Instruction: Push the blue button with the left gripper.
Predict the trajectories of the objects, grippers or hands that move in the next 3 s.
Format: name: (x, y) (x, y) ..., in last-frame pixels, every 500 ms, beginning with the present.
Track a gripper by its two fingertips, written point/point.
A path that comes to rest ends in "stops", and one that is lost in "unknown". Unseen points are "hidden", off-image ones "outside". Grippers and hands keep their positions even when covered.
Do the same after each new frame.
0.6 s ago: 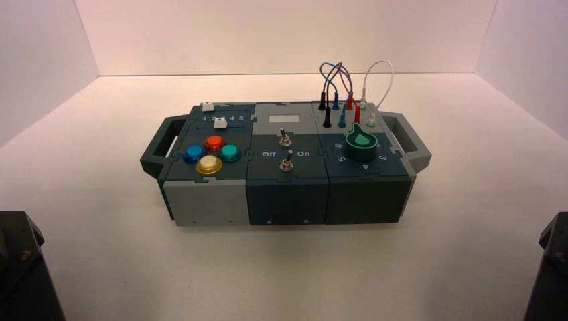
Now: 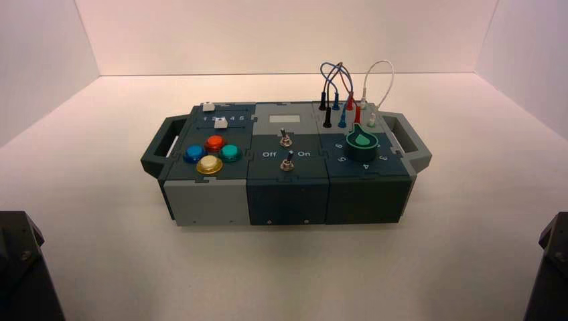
robot's left gripper: outside outside outside (168, 58)/(168, 58) (180, 131)/(180, 131) (193, 128)/(193, 128) (195, 147)/(195, 147)
robot's right gripper: outside outside outside (365, 13)/(365, 13) (363, 16)/(363, 16) stops

